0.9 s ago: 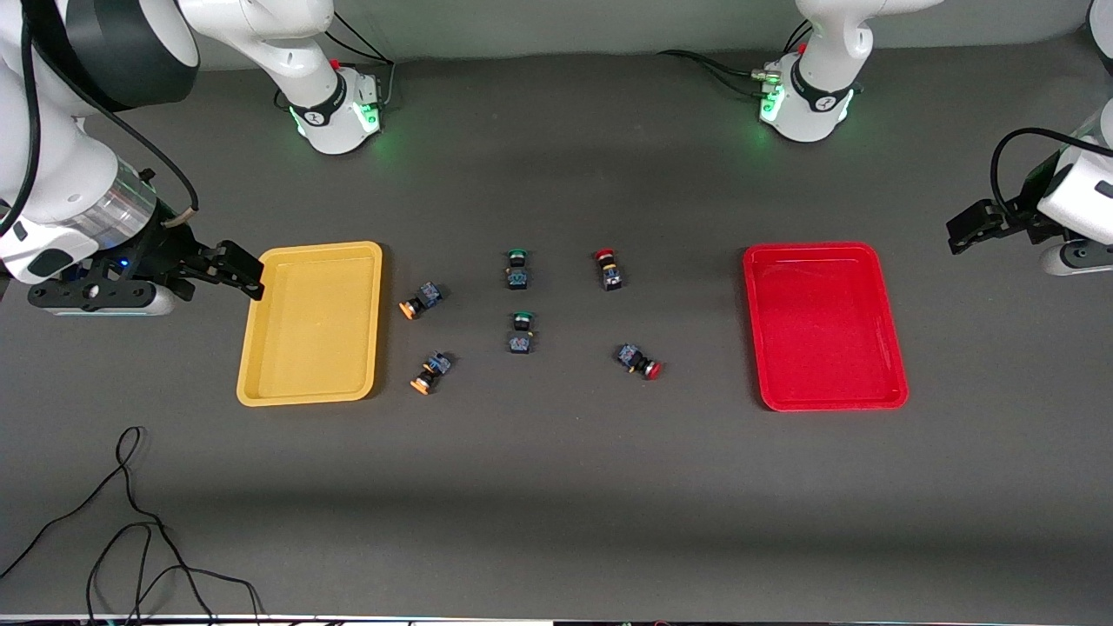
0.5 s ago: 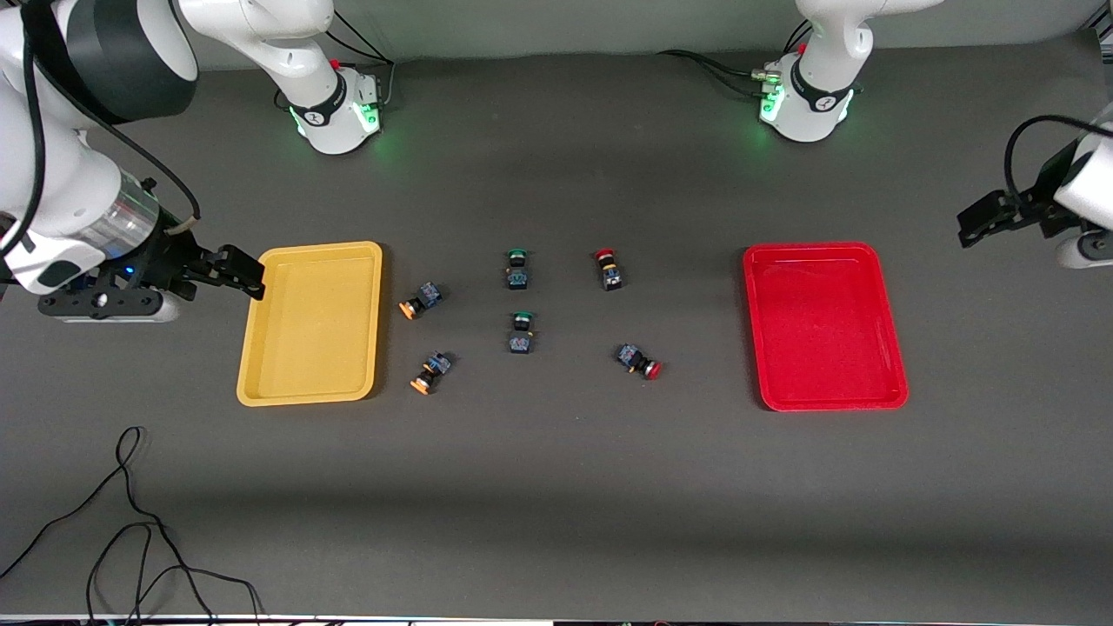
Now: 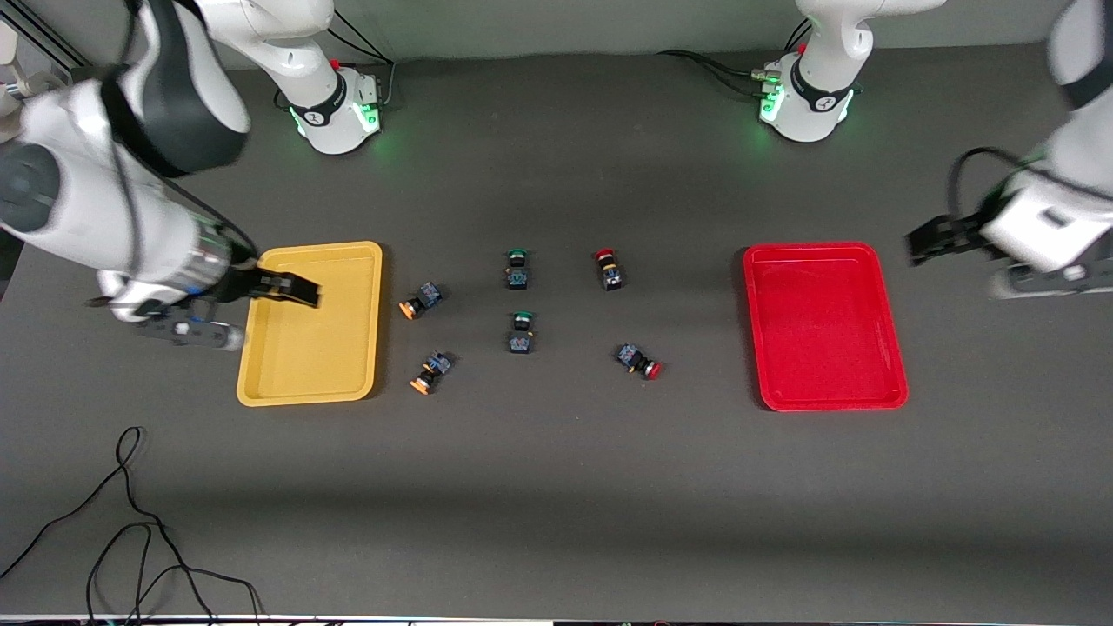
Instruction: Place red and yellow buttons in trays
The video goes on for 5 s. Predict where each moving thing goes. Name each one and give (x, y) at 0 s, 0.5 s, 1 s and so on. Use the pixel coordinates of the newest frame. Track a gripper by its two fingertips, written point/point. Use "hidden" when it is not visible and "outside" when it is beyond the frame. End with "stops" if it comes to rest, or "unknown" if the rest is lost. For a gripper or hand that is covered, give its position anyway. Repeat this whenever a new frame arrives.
yellow push button: (421, 301) (421, 301) (421, 301) (421, 301) (386, 300) (331, 298) (294, 295) (304, 295) (312, 298) stops
red push button: (609, 270) (609, 270) (609, 270) hidden hidden hidden hidden (812, 284) (799, 281) stops
robot's left gripper: (915, 260)/(987, 253) (743, 295)/(805, 285) (652, 312)/(702, 297) (608, 294)/(648, 278) (597, 288)/(628, 276) (616, 291)/(629, 285) (754, 316)/(772, 309) (807, 303)/(825, 298) (791, 293)/(807, 290) (786, 302)/(827, 294) (722, 337)/(772, 328)
robot's right gripper: (262, 294)/(316, 303) (387, 278)/(426, 303) (411, 280)/(442, 306) (416, 283)/(443, 307) (419, 295)/(432, 307) (373, 292)/(388, 306) (291, 284)/(306, 295) (307, 288)/(322, 297) (296, 289)/(326, 309) (246, 310)/(282, 337) (349, 331)/(382, 368)

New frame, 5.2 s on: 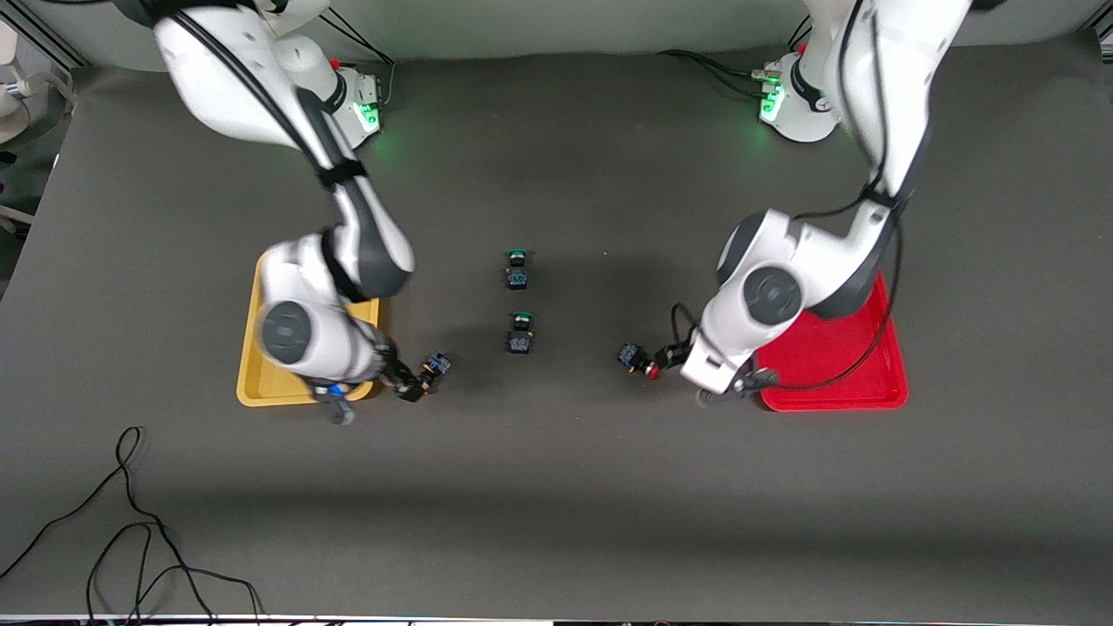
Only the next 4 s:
yellow push button: (431, 372) (431, 372) (431, 372) (349, 367) (308, 339) (317, 341) stops
red push button: (638, 362) (638, 362) (638, 362) (643, 365) (763, 349) (817, 331) (837, 322) stops
robot's left gripper: (669, 364)/(715, 350) (637, 391)/(673, 365) (622, 376)/(645, 358) (632, 373)/(648, 360) (758, 358)/(780, 349) (847, 320)/(869, 318) (823, 325)/(848, 324) (868, 321)/(921, 319) (918, 301)/(985, 296)
robot's right gripper: (389, 347)/(419, 385) (423, 351)/(451, 385) (421, 364)/(435, 381) (350, 368)/(361, 379) (304, 339)/(315, 347) (299, 336)/(322, 355) (245, 333)/(280, 356) (158, 299)/(210, 305) (112, 252)/(175, 249)

